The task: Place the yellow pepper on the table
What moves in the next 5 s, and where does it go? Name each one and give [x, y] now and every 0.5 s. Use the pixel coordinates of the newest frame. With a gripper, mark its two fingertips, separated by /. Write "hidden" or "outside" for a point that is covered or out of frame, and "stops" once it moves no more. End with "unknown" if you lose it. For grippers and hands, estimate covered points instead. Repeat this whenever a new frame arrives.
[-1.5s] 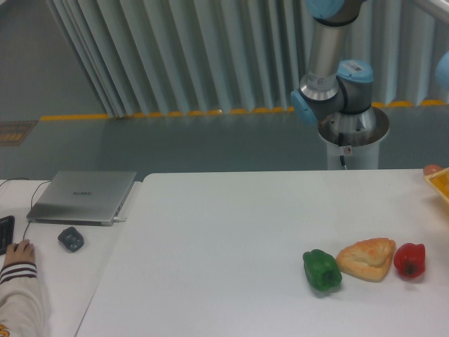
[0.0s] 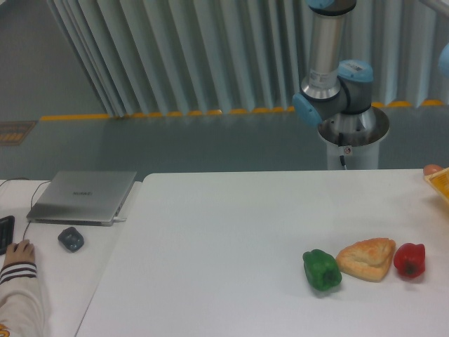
gripper: outside outside outside outside outside outside outside outside outside outside outside/[448, 211]

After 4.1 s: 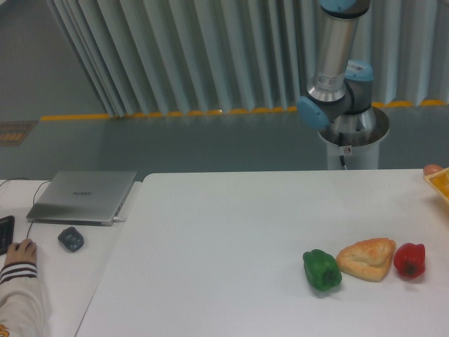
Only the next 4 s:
yellow bell pepper: hidden hidden [434, 228] [431, 239] hidden hidden hidden hidden hidden
gripper: outside outside outside/[447, 213] [445, 245]/[434, 234] outside/[426, 224] outside/[431, 215] outside outside outside

